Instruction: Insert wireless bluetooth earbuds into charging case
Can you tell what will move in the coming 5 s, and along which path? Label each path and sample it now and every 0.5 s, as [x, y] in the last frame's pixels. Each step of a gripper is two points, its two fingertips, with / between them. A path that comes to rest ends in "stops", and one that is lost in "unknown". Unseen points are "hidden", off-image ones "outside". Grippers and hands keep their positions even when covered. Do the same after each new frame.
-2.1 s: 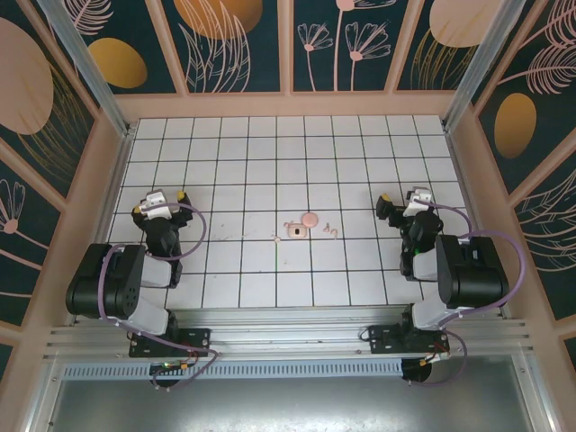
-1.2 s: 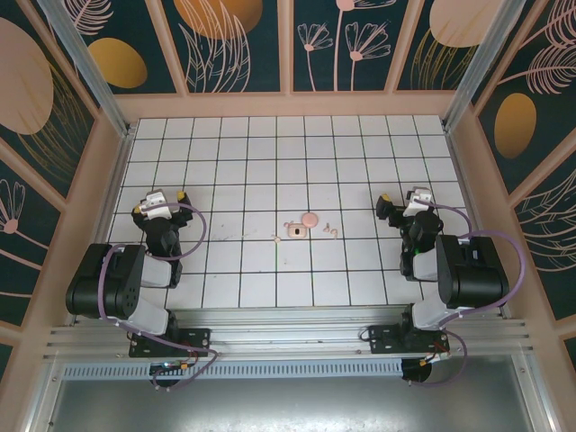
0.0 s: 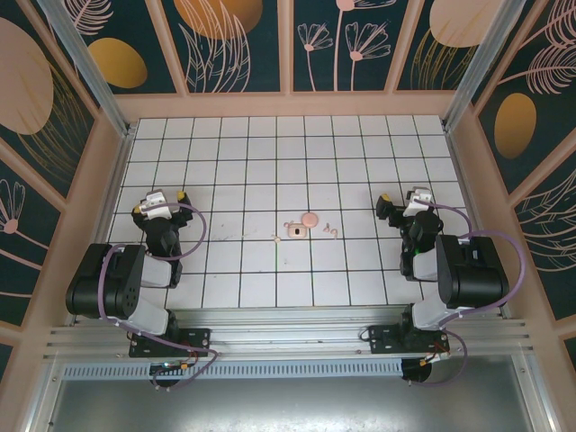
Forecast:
pink earbud charging case: [297, 231] [297, 231] [297, 231] [297, 231] [297, 231] [297, 231] [298, 231] hidden hidden hidden [268, 182]
robot's left gripper: [145, 202]/[176, 192] [152, 176]/[177, 170] [199, 191]/[218, 189] [201, 211]/[220, 207] [201, 218]/[220, 213] [202, 219]/[220, 214] [203, 219]/[221, 215] [216, 206]/[231, 204] [238, 181]/[252, 189] [261, 178]/[274, 189] [262, 173]/[274, 184]
robot's right gripper: [385, 196]/[416, 197] [378, 168]/[408, 169] [318, 194]/[347, 193] [287, 223]/[309, 224] [284, 226]/[304, 227] [285, 232]/[305, 232] [289, 234]/[305, 233] [281, 205]/[296, 206] [281, 174]/[290, 179] [267, 171]/[273, 176] [266, 175]/[271, 180]

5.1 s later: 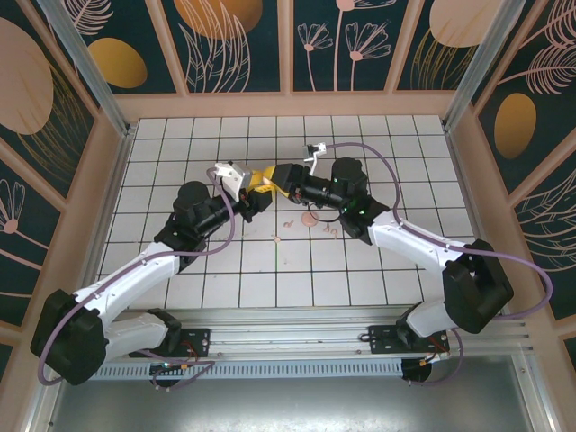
pink earbud charging case: [268, 182] [270, 180] [278, 179] [291, 188] [296, 190] [301, 191] [301, 197] [293, 209] [292, 208] [290, 207] [287, 207]
robot's left gripper: [264, 174]/[274, 183] [267, 176]/[272, 181] [279, 178]/[282, 184] [290, 189]/[292, 195] [293, 192]/[294, 199] [293, 185]/[296, 201] [282, 185]/[289, 206] [280, 194]/[285, 215] [280, 196]/[284, 217] [281, 199]/[284, 219] [283, 203]/[285, 217]
robot's right gripper: [265, 175]/[270, 180] [265, 175]/[269, 180] [294, 170]/[305, 166] [305, 196]/[308, 178] [302, 205]/[302, 192] [303, 200]/[303, 196] [311, 205]/[311, 201] [303, 211]/[303, 207] [302, 209]/[302, 205] [301, 209]/[301, 205] [296, 211]/[296, 206]

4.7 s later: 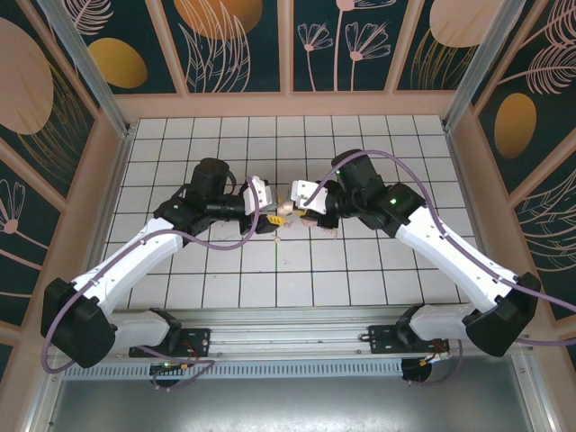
pink earbud charging case: [287, 208] [286, 207] [287, 206] [290, 203] [291, 201] [289, 210] [280, 205] stops
robot's left gripper: [282, 201]/[285, 219] [283, 206]/[285, 214] [284, 205]/[285, 212] [285, 203]/[286, 209] [286, 205]/[287, 211] [284, 214]/[286, 218] [277, 211]/[280, 214] stops
robot's right gripper: [298, 210]/[298, 205] [295, 210]/[295, 205] [293, 213]/[294, 198] [297, 207]/[300, 192] [303, 195]/[307, 181] [325, 181]/[334, 172] [342, 205]/[353, 205] [338, 223]/[349, 223] [330, 229]/[341, 228] stops

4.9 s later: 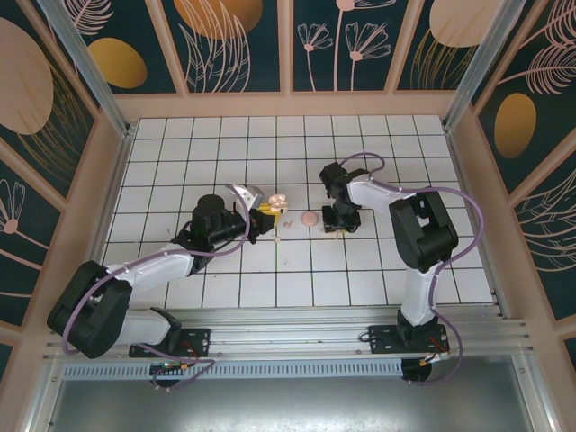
pink earbud charging case: [277, 202] [277, 202] [280, 204] [284, 207] [295, 207] [298, 203] [297, 201] [296, 197] [295, 194] stops
peach wireless earbud: [336, 233] [337, 234] hidden hidden hidden hidden [301, 197] [301, 194] [299, 191] stops
robot's left gripper: [276, 209]/[279, 212] [276, 209]/[279, 212] [276, 209]/[279, 212] [281, 215]/[284, 218] [294, 214]/[296, 217] [298, 209]/[300, 212] [298, 206]/[299, 210] [296, 203]/[298, 208] [292, 199]/[294, 204] stops
robot's right gripper: [330, 232]/[339, 231] [328, 233]/[337, 233] [331, 232]/[336, 232] [329, 207]/[335, 207] [319, 193]/[325, 192] [306, 195]/[311, 193] [302, 198]/[307, 195] [303, 196]/[308, 194] [304, 188]/[309, 185] [301, 189]/[306, 186] [298, 189]/[304, 185]

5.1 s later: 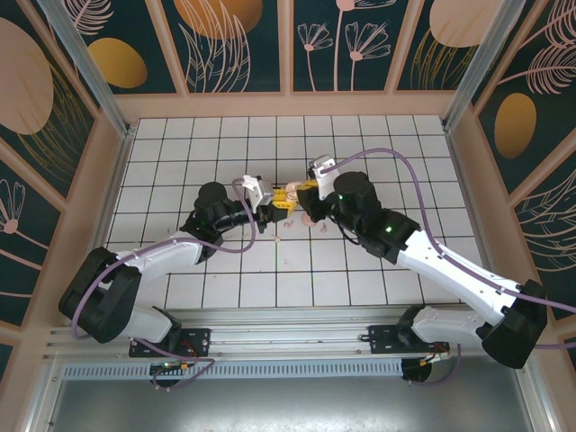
robot's right gripper: [298, 189]/[304, 185] [296, 190]/[303, 186] [294, 192]/[305, 184] [298, 187]/[310, 179] [305, 183]/[318, 173] [305, 205]/[313, 187] [304, 210]/[310, 192] [300, 208]/[306, 192] [299, 207]/[305, 191] [299, 204]/[303, 192] [300, 200]/[302, 193]

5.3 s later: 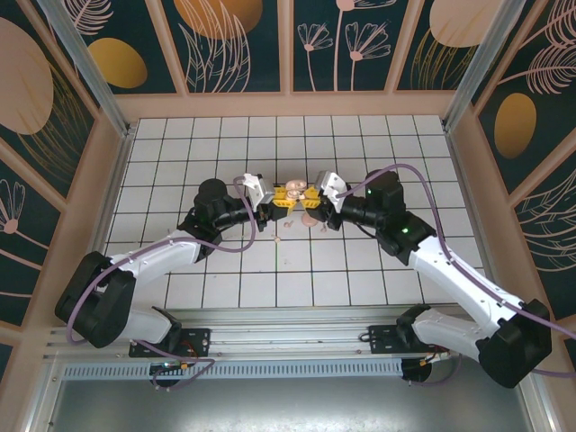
pink earbud charging case: [296, 190] [296, 192] [296, 194] [296, 196] [296, 197] [294, 197] [292, 199] stops
robot's left gripper: [293, 195]/[295, 199] [292, 197]/[293, 202] [291, 198]/[293, 203] [291, 199]/[292, 204] [290, 199]/[291, 205] [288, 198]/[289, 203] [285, 200]/[286, 205] [286, 202]/[288, 208] stops
robot's right gripper: [301, 202]/[304, 195] [314, 201]/[316, 196] [310, 207]/[311, 201] [308, 207]/[310, 202] [307, 207]/[309, 203] [307, 208]/[309, 203] [306, 209]/[308, 206] [304, 211]/[306, 208] [304, 211]/[306, 208] [307, 206]/[308, 204] [309, 203]/[311, 201]

